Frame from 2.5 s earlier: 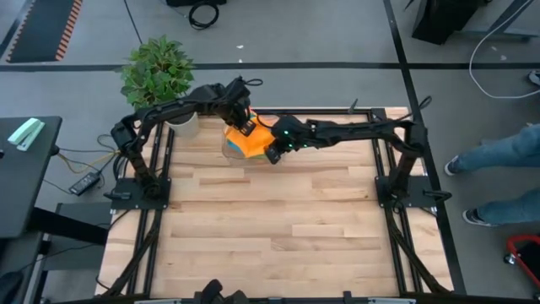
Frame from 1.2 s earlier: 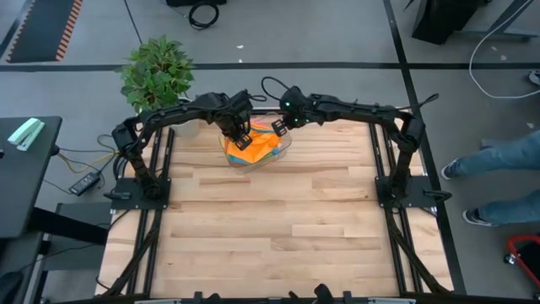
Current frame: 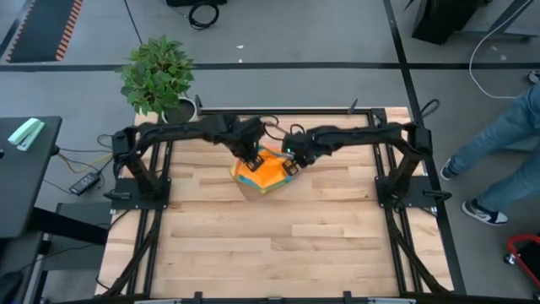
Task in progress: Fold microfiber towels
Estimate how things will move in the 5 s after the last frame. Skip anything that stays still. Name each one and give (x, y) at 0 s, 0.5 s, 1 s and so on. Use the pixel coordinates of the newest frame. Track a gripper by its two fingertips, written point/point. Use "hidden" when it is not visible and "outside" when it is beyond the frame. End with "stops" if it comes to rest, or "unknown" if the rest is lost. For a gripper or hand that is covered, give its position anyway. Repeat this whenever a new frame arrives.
clear plastic container: (263, 173) (266, 193) (269, 212) (269, 215) (269, 214) (270, 213) (271, 212) (272, 211) (271, 207) (270, 202) (269, 197)
orange microfiber towel: (263, 169) (266, 190) (269, 211) (268, 214) (267, 213) (267, 212) (268, 211) (269, 210) (268, 206) (268, 200) (267, 195)
blue microfiber towel: (263, 171) (266, 191) (269, 211) (269, 214) (268, 213) (269, 212) (270, 211) (271, 210) (271, 206) (270, 201) (269, 196)
pink microfiber towel: (266, 166) (268, 186) (271, 206) (271, 208) (271, 206) (271, 205) (272, 205) (272, 204) (272, 200) (271, 195) (270, 191)
robot's left gripper: (249, 157)/(250, 157) (254, 190)/(255, 191) (255, 198)/(256, 199) (256, 199)/(256, 200) (253, 191)/(261, 199) (245, 181)/(254, 194) (256, 188)/(260, 205) (258, 174)/(262, 191) (260, 178)/(266, 197) (258, 176)/(265, 195) (255, 168)/(263, 186)
robot's right gripper: (299, 161)/(300, 161) (310, 201)/(310, 201) (306, 221)/(311, 220) (306, 199)/(317, 194) (283, 217)/(286, 207) (269, 215)/(269, 214) (268, 200)/(268, 200) (269, 197)/(269, 197) (268, 194)/(268, 193) stops

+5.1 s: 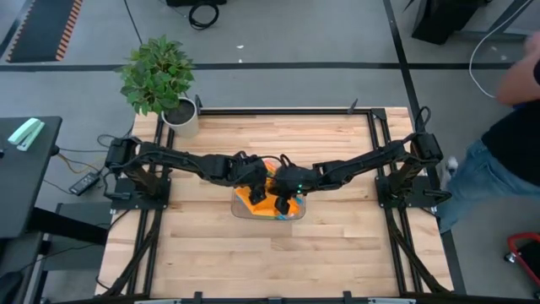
clear plastic container: (268, 196) (271, 205) (274, 210) (277, 211) (277, 210) (278, 211) (278, 212) (280, 212) (280, 210) (275, 208) (273, 208)
orange microfiber towel: (267, 193) (268, 203) (271, 208) (275, 208) (277, 208) (278, 211) (278, 211) (278, 211) (278, 210) (276, 208) (274, 207)
blue microfiber towel: (269, 195) (270, 204) (273, 208) (276, 209) (276, 208) (276, 210) (275, 210) (275, 211) (276, 210) (274, 208) (272, 208)
pink microfiber towel: (270, 190) (272, 200) (276, 204) (278, 205) (279, 204) (279, 207) (279, 207) (280, 207) (280, 206) (276, 204) (274, 203)
robot's left gripper: (255, 169)/(264, 186) (258, 172)/(265, 190) (271, 179)/(276, 197) (276, 186)/(277, 192) (275, 187)/(276, 190) (269, 194)/(271, 196) (268, 195)/(270, 197) (267, 195)/(269, 197) (267, 194)/(269, 195) (264, 192)/(266, 193) (261, 194)/(264, 195)
robot's right gripper: (268, 191)/(268, 191) (279, 223)/(279, 223) (287, 233)/(287, 233) (289, 234)/(289, 233) (296, 224)/(296, 224) (302, 198)/(302, 197) (304, 189)/(305, 188) (309, 198)/(314, 191) (313, 195)/(313, 195) (315, 196)/(315, 196) (306, 196)/(313, 193)

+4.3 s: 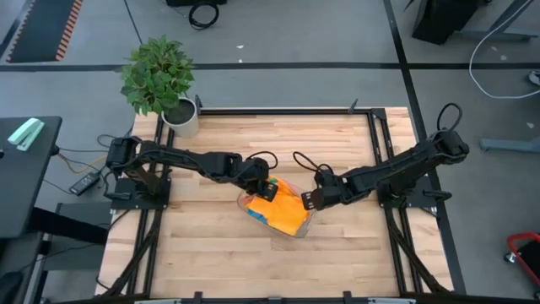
clear plastic container: (277, 208) (273, 208) (273, 208) (272, 208) (271, 208) (269, 207) (267, 204) (266, 203) (267, 203) (273, 201) (273, 201)
orange microfiber towel: (278, 209) (274, 207) (274, 207) (272, 206) (271, 205) (269, 205) (270, 202) (267, 204) (267, 203) stops
pink microfiber towel: (278, 204) (274, 203) (274, 203) (274, 203) (273, 203) (271, 203) (268, 200) (267, 199) (268, 199) (271, 198) hidden
robot's left gripper: (267, 192)/(270, 193) (261, 193)/(264, 194) (257, 192)/(266, 196) (251, 183)/(264, 190) (265, 196)/(265, 211) (272, 195)/(271, 195) (256, 188)/(256, 188) (264, 188)/(264, 189) (253, 209)/(253, 210) (257, 211)/(257, 211) (260, 185)/(260, 185)
robot's right gripper: (313, 199)/(314, 199) (307, 195)/(310, 194) (305, 194)/(313, 189) (291, 199)/(297, 193) (284, 229)/(284, 229) (284, 228)/(284, 228) (289, 223)/(289, 223) (283, 207)/(283, 207) (287, 196)/(287, 196) (293, 192)/(293, 192) (285, 201)/(285, 201)

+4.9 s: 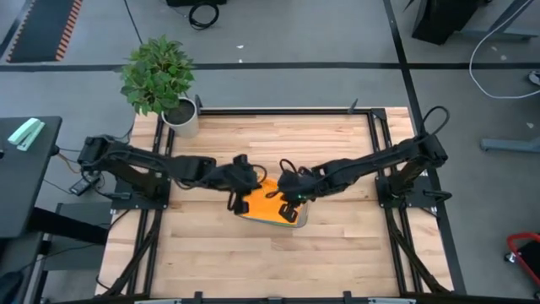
robot's left gripper: (263, 187)/(263, 188) (264, 188)/(264, 188) (261, 186)/(261, 186) (255, 187)/(255, 188) (255, 195)/(255, 196) (253, 210)/(253, 210) (251, 190)/(251, 191) (258, 184)/(258, 185) (254, 182)/(254, 182) (245, 173)/(245, 173) (226, 214)/(226, 214)
robot's right gripper: (281, 197)/(281, 197) (282, 209)/(282, 209) (283, 220)/(283, 220) (286, 223)/(286, 223) (286, 206)/(287, 206) (288, 195)/(288, 195) (289, 191)/(289, 191) (291, 198)/(291, 198) (291, 199)/(291, 199) (289, 207)/(289, 207) (301, 250)/(301, 250)

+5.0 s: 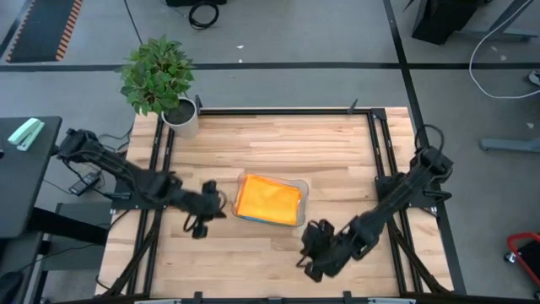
clear plastic container: (271, 200) (271, 199) (269, 179) (266, 161) (265, 149) (265, 144) stops
orange microfiber towel: (267, 199) (267, 198) (266, 178) (265, 159) (264, 147) (263, 142) stops
blue microfiber towel: (267, 203) (267, 202) (266, 181) (265, 162) (264, 151) (263, 145) stops
pink microfiber towel: (269, 198) (269, 197) (267, 177) (266, 160) hidden hidden hidden hidden hidden hidden hidden
robot's left gripper: (226, 214)/(226, 214) (231, 225)/(231, 226) (242, 203)/(242, 203) (244, 182)/(244, 182) (243, 166)/(243, 166) (244, 175)/(244, 175) (236, 204)/(236, 204) (239, 183)/(239, 184) (222, 163)/(222, 163) (210, 162)/(210, 162) (198, 158)/(198, 158)
robot's right gripper: (301, 250)/(301, 250) (293, 240)/(293, 240) (297, 214)/(297, 214) (296, 182)/(296, 182) (296, 162)/(296, 162) (298, 172)/(298, 172) (299, 205)/(299, 205) (279, 180)/(279, 180) (304, 150)/(304, 150) (316, 155)/(316, 155) (321, 164)/(321, 164)

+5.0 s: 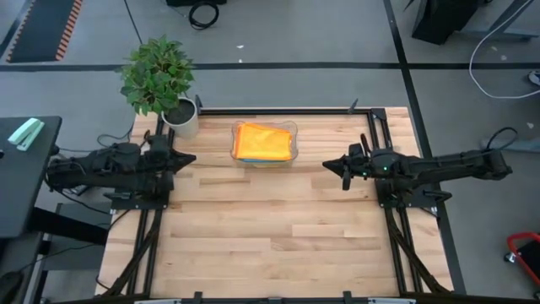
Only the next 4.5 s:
robot's left gripper: (198, 158)/(198, 158) (207, 166)/(207, 167) (210, 171)/(210, 171) (212, 175)/(213, 177) stops

